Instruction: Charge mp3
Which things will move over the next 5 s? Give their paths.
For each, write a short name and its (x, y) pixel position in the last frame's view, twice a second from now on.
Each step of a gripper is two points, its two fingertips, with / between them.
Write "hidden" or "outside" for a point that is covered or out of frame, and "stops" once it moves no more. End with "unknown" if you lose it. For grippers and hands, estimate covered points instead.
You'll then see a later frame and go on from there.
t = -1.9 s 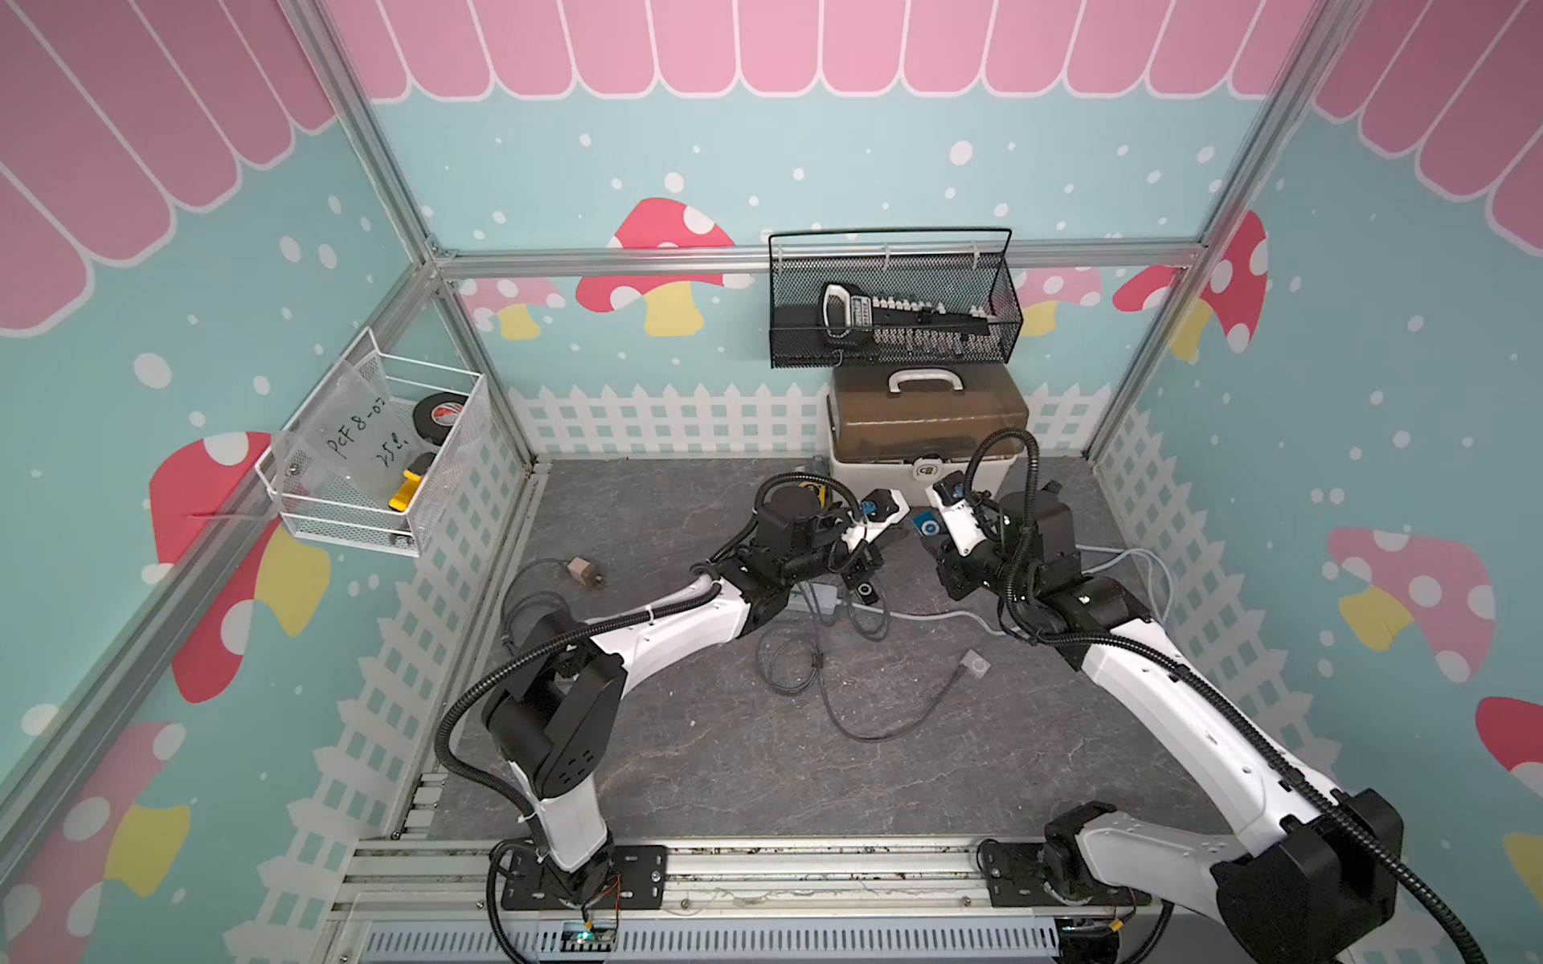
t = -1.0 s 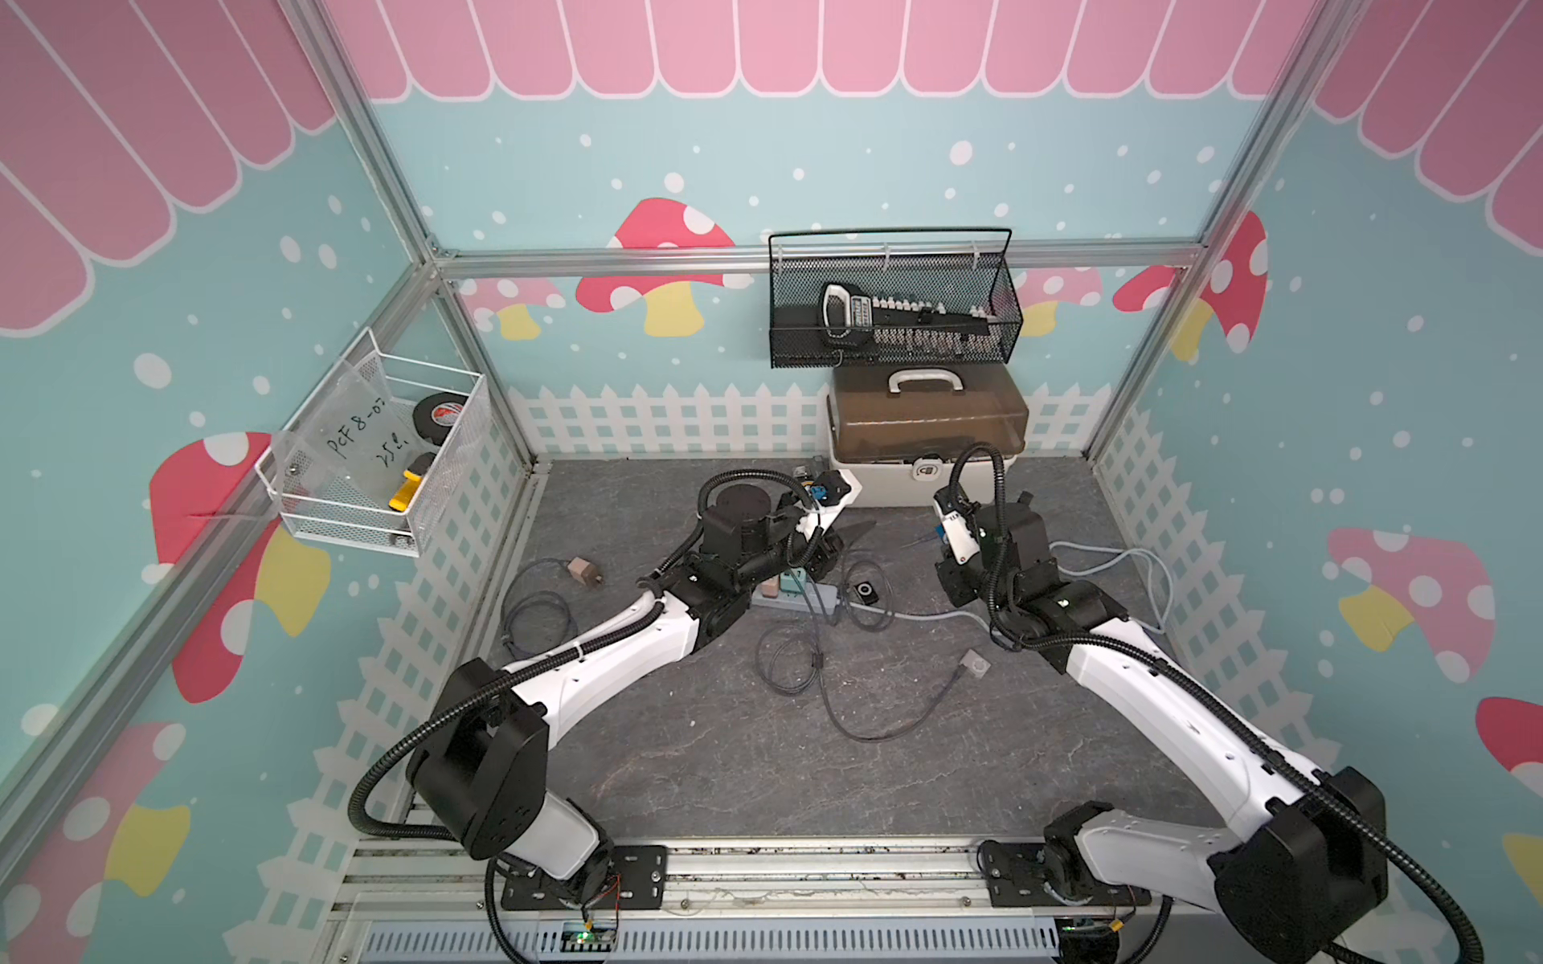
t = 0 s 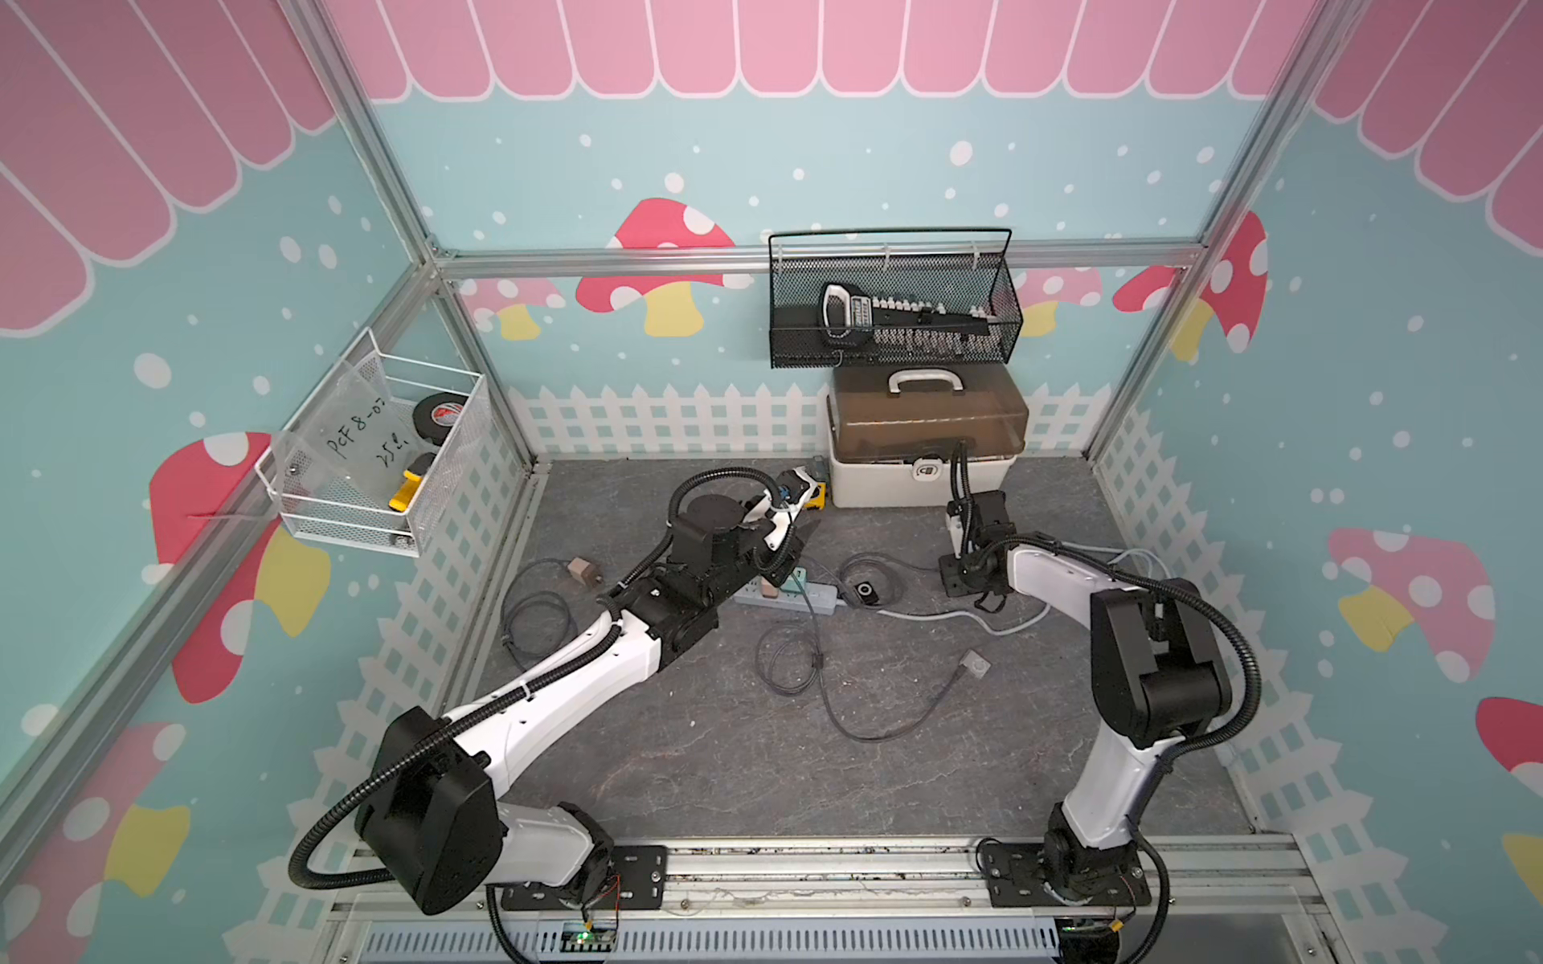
pink USB charger: (583, 571) (583, 571) (583, 571) hidden hidden hidden hidden hidden hidden hidden (712, 497)
grey USB cable: (535, 615) (535, 615) (535, 615) (535, 615) (535, 615) (535, 615) (558, 609) (595, 598) (633, 581) (676, 533) (710, 500)
robot's left gripper: (792, 502)/(816, 522) (772, 501)/(796, 520) (711, 497)/(742, 508) (573, 553)/(605, 540) (562, 562)/(590, 543) (571, 579)/(593, 563) (597, 585)/(608, 577) (681, 600)/(694, 595) (684, 607)/(702, 602) (690, 584)/(702, 583) (700, 506)/(712, 511)
robot's right gripper: (955, 578)/(965, 577) (943, 589)/(965, 588) (947, 545)/(979, 541) (905, 532)/(934, 521) (902, 533)/(930, 521) (901, 540)/(928, 528) (898, 541)/(925, 529) (901, 550)/(928, 538) (900, 555)/(928, 543) (887, 533)/(913, 523) (829, 495)/(843, 477)

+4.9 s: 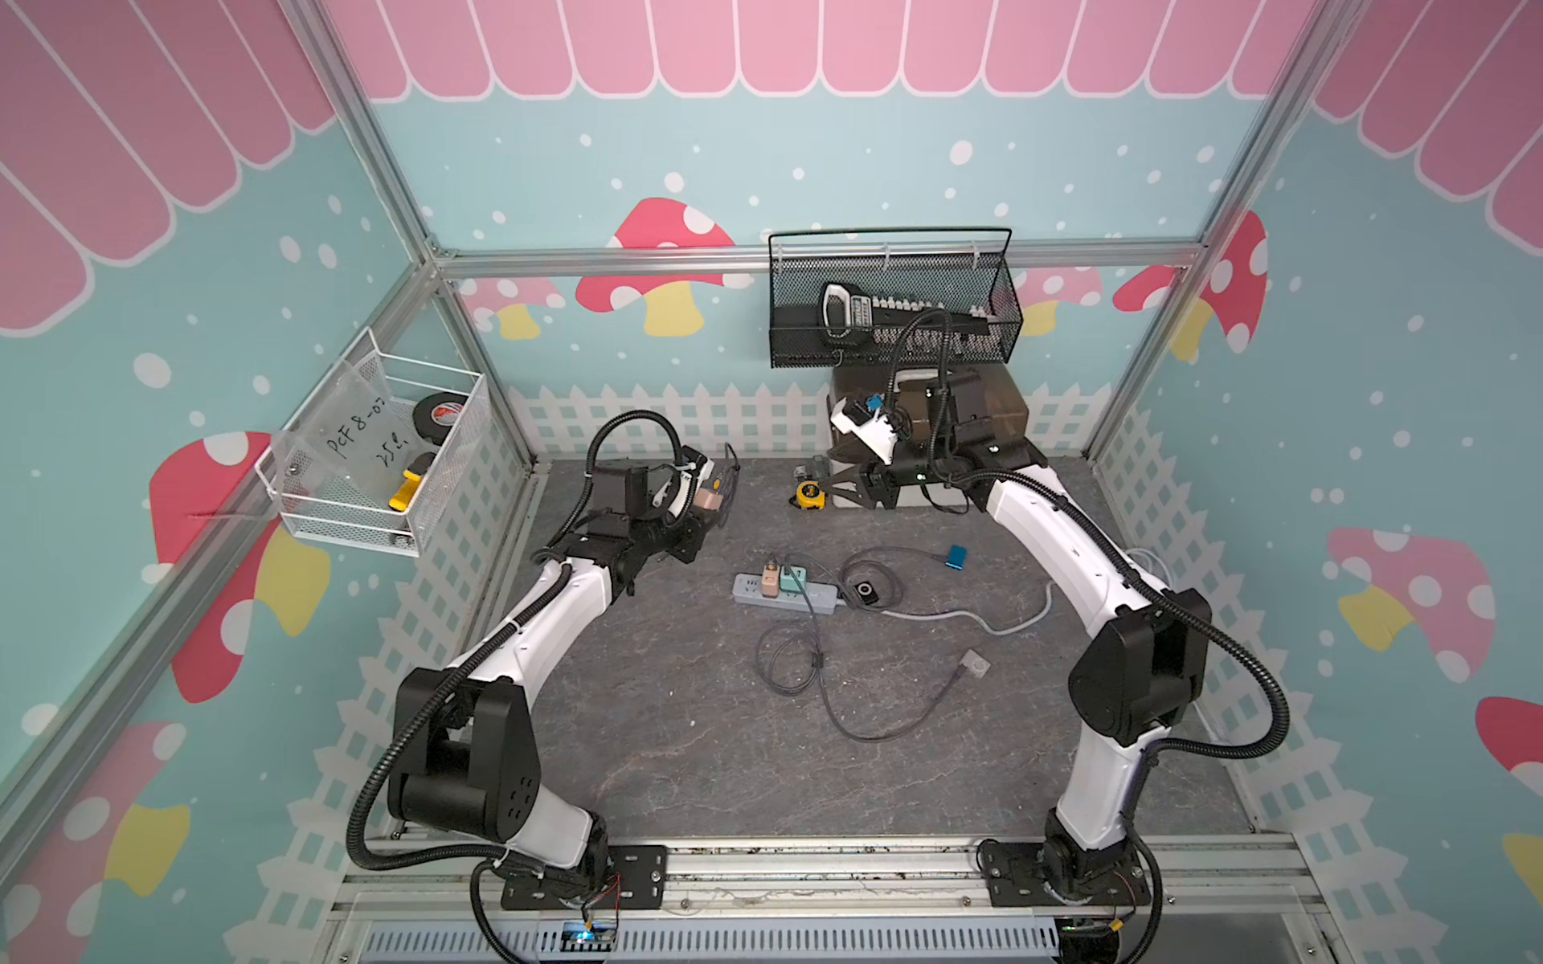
pink USB charger: (709, 499) (727, 489) (750, 491) (760, 499) (767, 504) (767, 509) (771, 496) (748, 504) (743, 538) (744, 555) (745, 564)
grey USB cable: (706, 501) (726, 493) (763, 494) (777, 504) (781, 511) (786, 516) (793, 525) (782, 527) (776, 535) hidden hidden
robot's left gripper: (699, 508)/(712, 512) (723, 495)/(733, 504) (752, 492)/(760, 504) (770, 502)/(776, 516) (775, 505)/(780, 519) (775, 509)/(782, 526) (652, 469)/(706, 493) (589, 502)/(646, 491) (595, 516)/(649, 501) (602, 519)/(652, 505) (620, 523)/(665, 521)
robot's right gripper: (836, 500)/(854, 485) (806, 472)/(810, 446) (794, 498)/(795, 469) (778, 504)/(777, 482) (774, 513)/(772, 495) (773, 516)/(772, 505) (779, 500)/(783, 492) (744, 513)/(749, 504) (743, 546)/(747, 538) (745, 566)/(749, 558) (743, 567)/(748, 560)

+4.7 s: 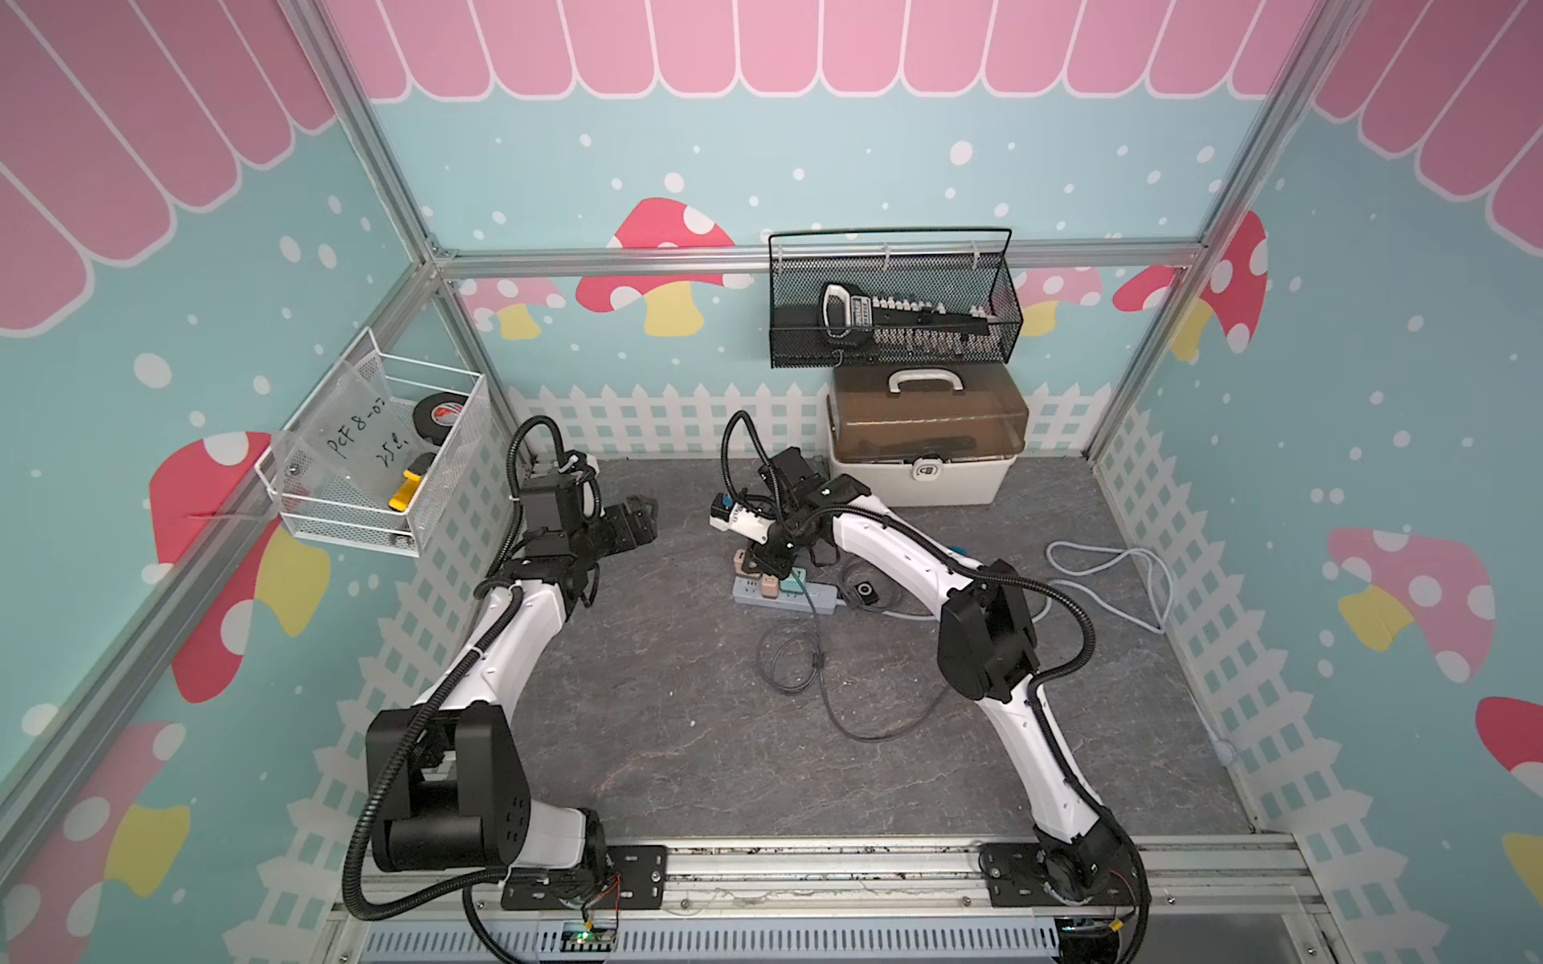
robot's left gripper: (604, 519)/(653, 505) (631, 524)/(669, 530) (657, 540)/(677, 547) (664, 541)/(684, 549) (662, 538)/(682, 546) (677, 552)/(694, 568) (685, 553)/(701, 570) stops

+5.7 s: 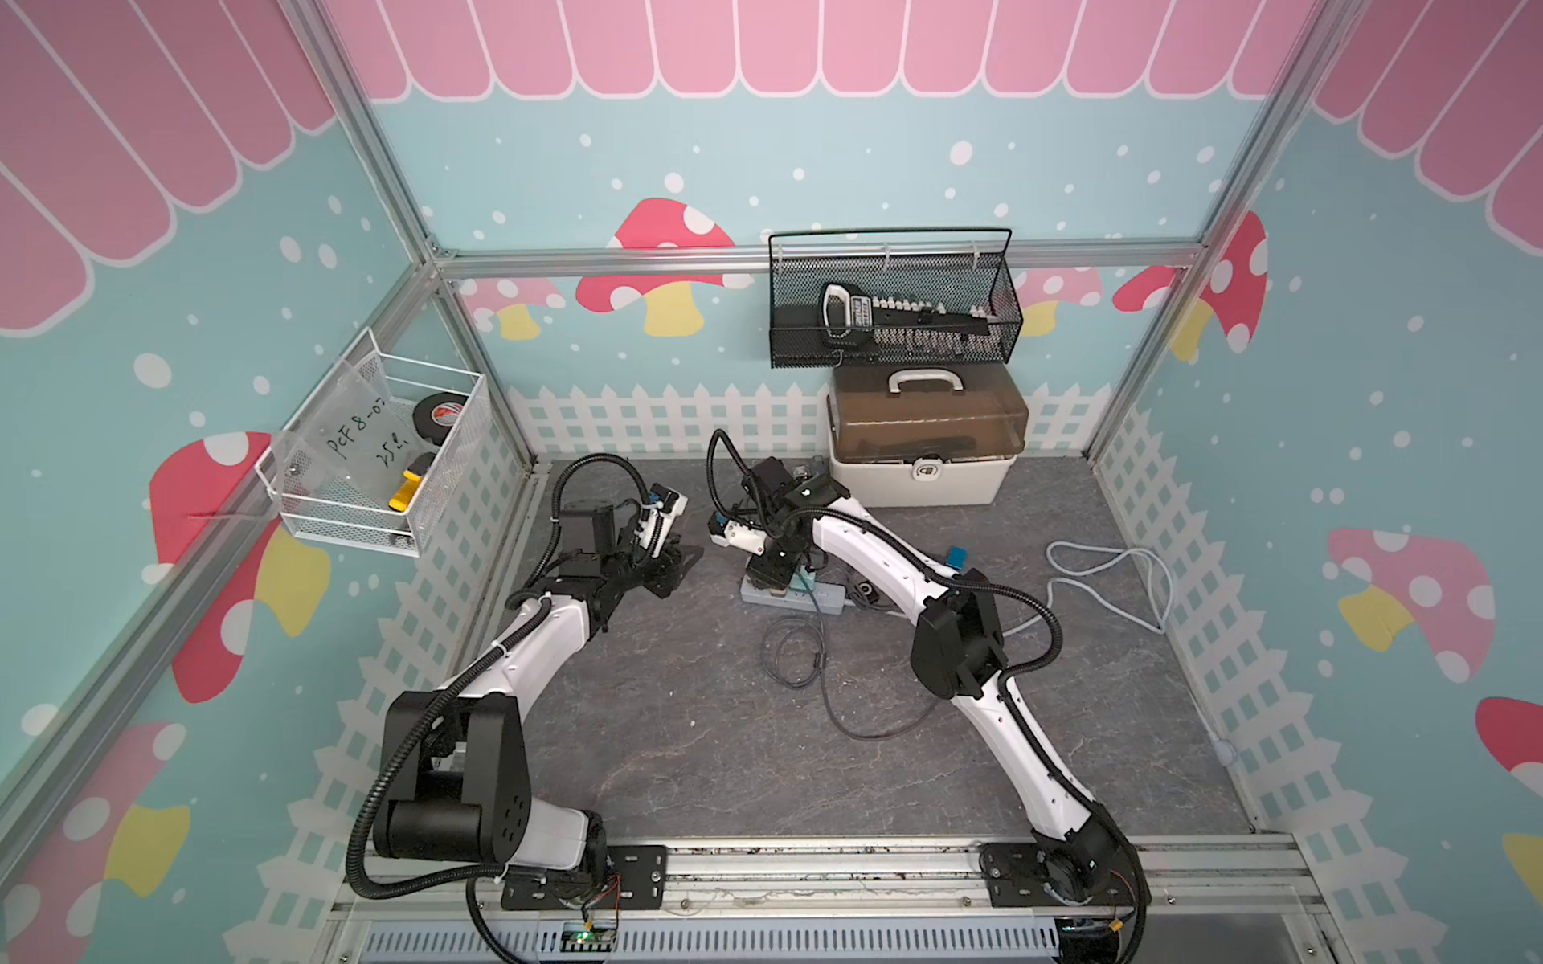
robot's left gripper: (680, 540)/(700, 552) (680, 550)/(701, 554) (692, 557)/(712, 559) (726, 564)/(744, 564) (744, 563)/(761, 563) stops

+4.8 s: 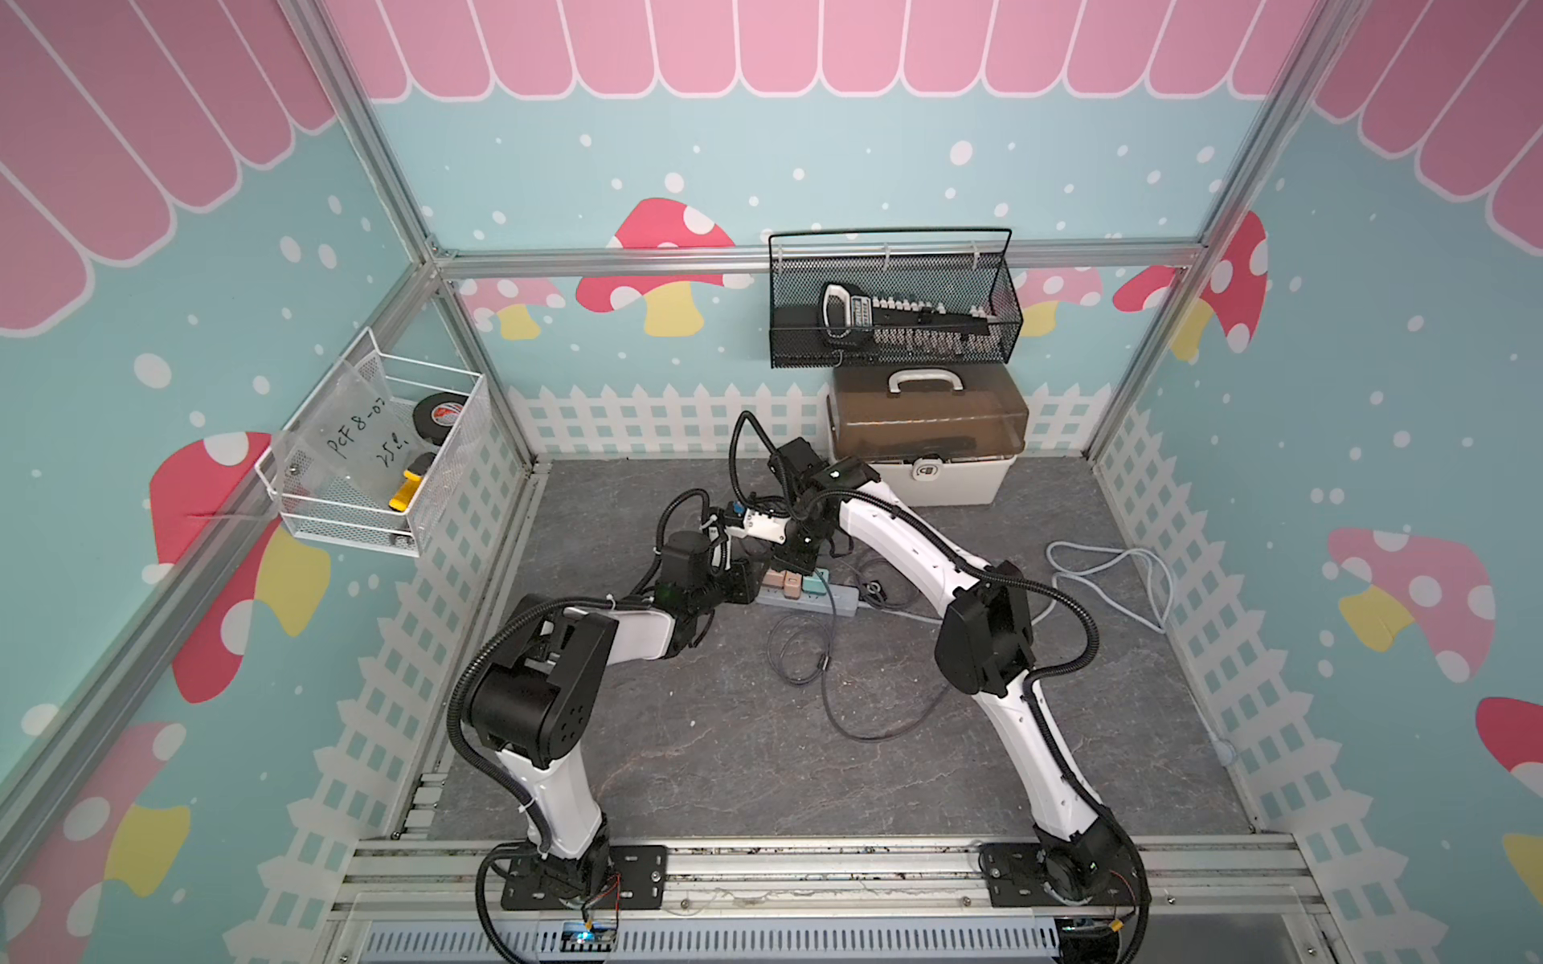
robot's left gripper: (751, 564)/(769, 565) (751, 568)/(768, 568) (750, 569)/(767, 569) (740, 575)/(763, 576) (728, 534)/(760, 539) (717, 458)/(751, 463) (733, 511)/(761, 515) (716, 520)/(745, 523) (735, 536)/(755, 540) (738, 537)/(744, 538) (747, 495)/(750, 495)
robot's right gripper: (776, 566)/(777, 562) (776, 568)/(777, 565) (776, 570)/(777, 567) (773, 571)/(787, 546) (771, 521)/(788, 492) (837, 519)/(859, 495) (853, 505)/(878, 483) (852, 508)/(877, 486) (852, 509)/(876, 486) (855, 523)/(879, 501) (864, 511)/(891, 488)

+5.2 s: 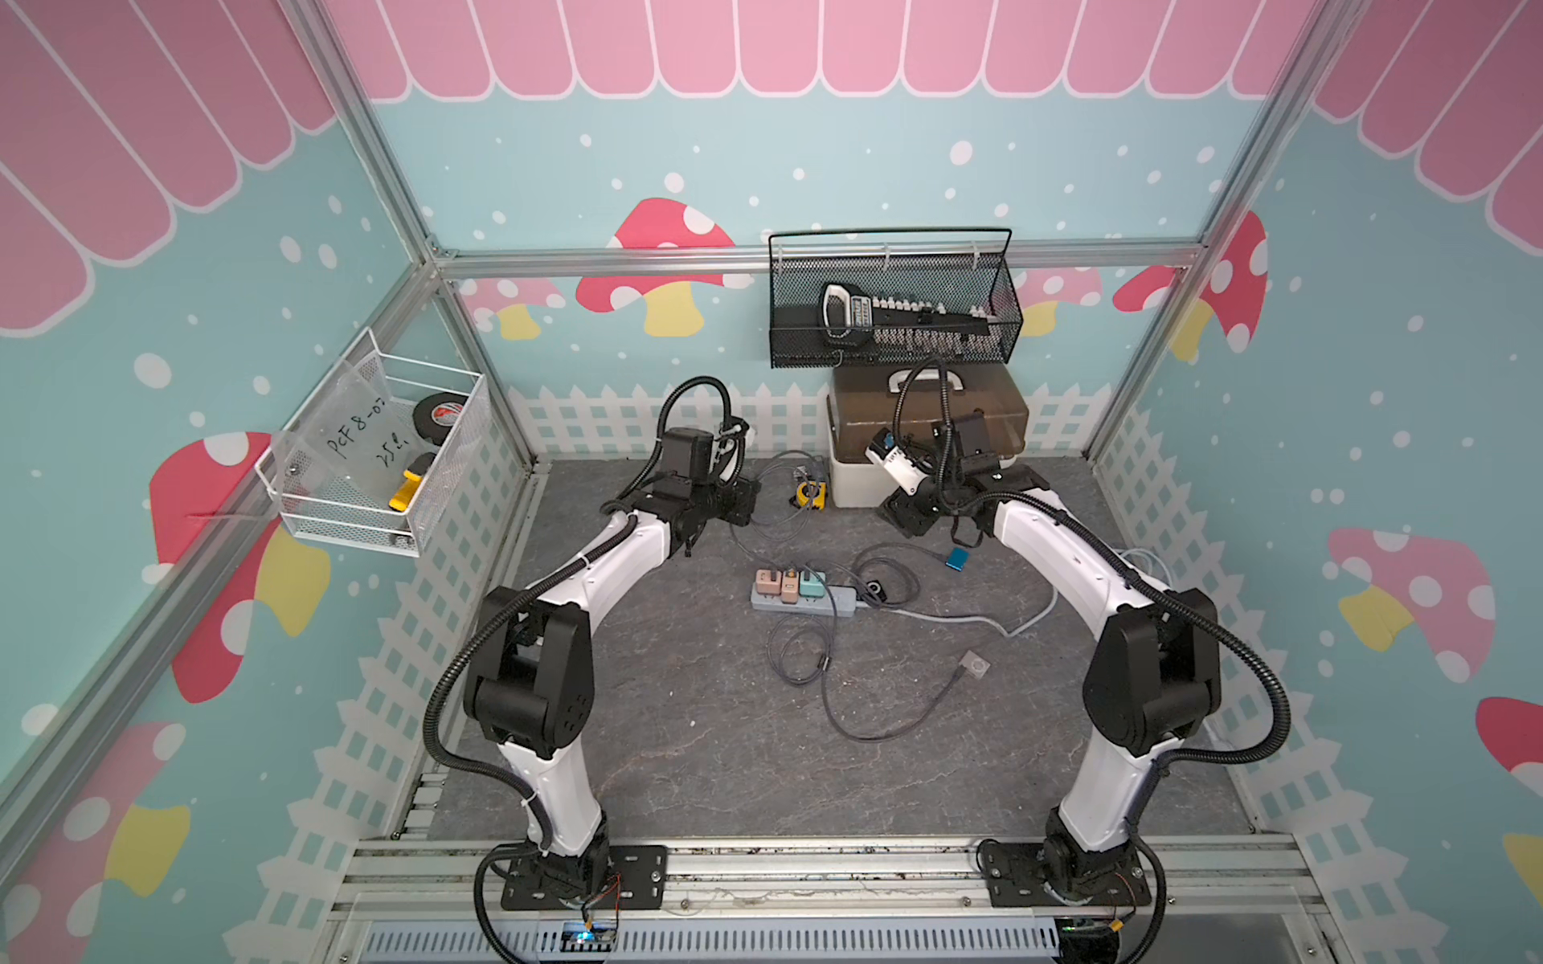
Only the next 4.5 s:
grey USB cable: (769, 504) (798, 504) (807, 506) (808, 506) (808, 506) (807, 506) (805, 508) (809, 509) (814, 517) (817, 522)
robot's left gripper: (753, 486)/(756, 487) (776, 492)/(778, 494) (783, 494)/(786, 496) (787, 492)/(790, 494) (783, 489)/(786, 491) (781, 489)/(784, 490) (762, 470)/(788, 483) (763, 448)/(792, 461) (840, 470)/(865, 484) (862, 476)/(884, 486)
robot's right gripper: (879, 510)/(905, 487) (878, 538)/(902, 516) (870, 535)/(892, 512) (871, 528)/(877, 520) (877, 535)/(884, 527) (878, 532)/(878, 531) (894, 519)/(894, 519) (905, 498)/(905, 498) (898, 486)/(898, 486) (891, 486)/(891, 486)

